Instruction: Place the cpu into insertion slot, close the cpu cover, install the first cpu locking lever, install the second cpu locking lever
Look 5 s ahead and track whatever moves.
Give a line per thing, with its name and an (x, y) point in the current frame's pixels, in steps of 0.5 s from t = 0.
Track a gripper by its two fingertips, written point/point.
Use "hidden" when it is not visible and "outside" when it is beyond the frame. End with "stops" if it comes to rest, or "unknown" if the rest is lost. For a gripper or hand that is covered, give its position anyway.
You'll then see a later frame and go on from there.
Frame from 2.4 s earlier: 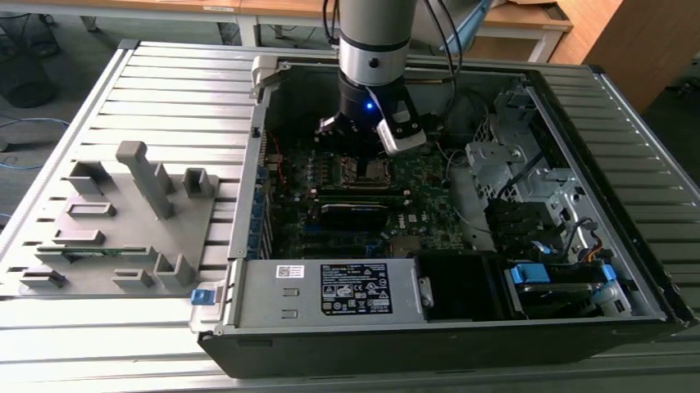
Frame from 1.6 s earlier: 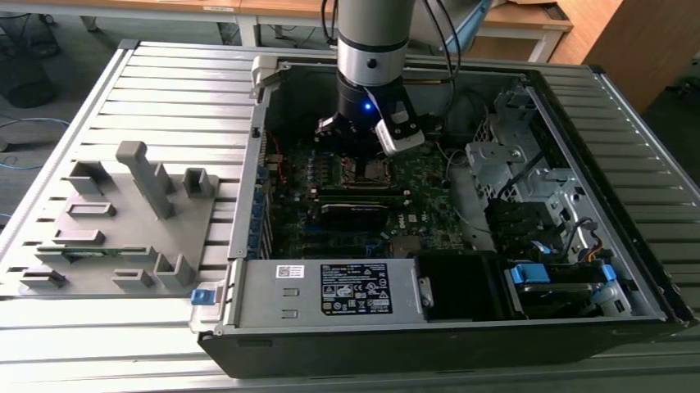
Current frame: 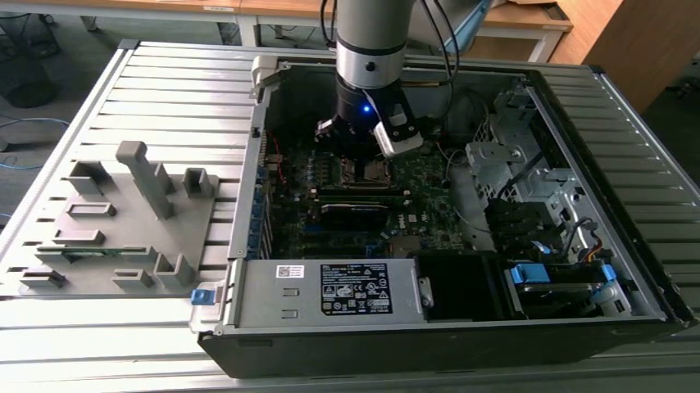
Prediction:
gripper: (363, 176)/(362, 176) (360, 176)/(360, 176) (359, 177)/(359, 177) (359, 179)/(359, 179) (359, 180)/(358, 180) (359, 180)/(358, 180) (359, 180)/(358, 180) (359, 180)/(358, 180) (355, 181)/(355, 181) (353, 183)/(352, 183) (352, 186)/(351, 186)

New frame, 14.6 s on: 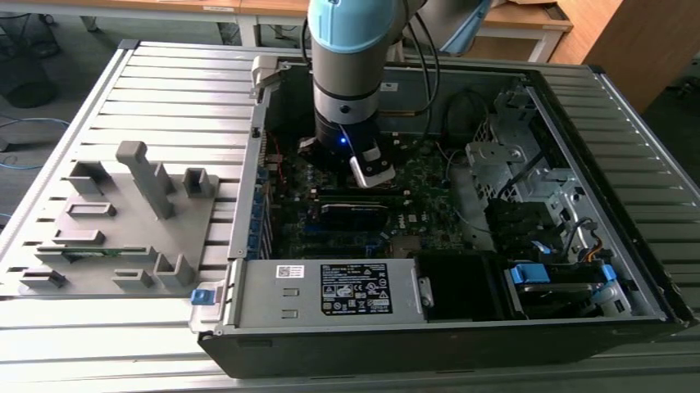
gripper: (345, 184)/(345, 184) (345, 184)/(344, 184) (343, 184)/(343, 184) (343, 182)/(343, 182) (344, 177)/(343, 177) (344, 172)/(344, 172) (347, 172)/(347, 172) (356, 172)/(355, 172) (364, 172)/(363, 172) (365, 168)/(365, 168) (366, 166)/(366, 166)

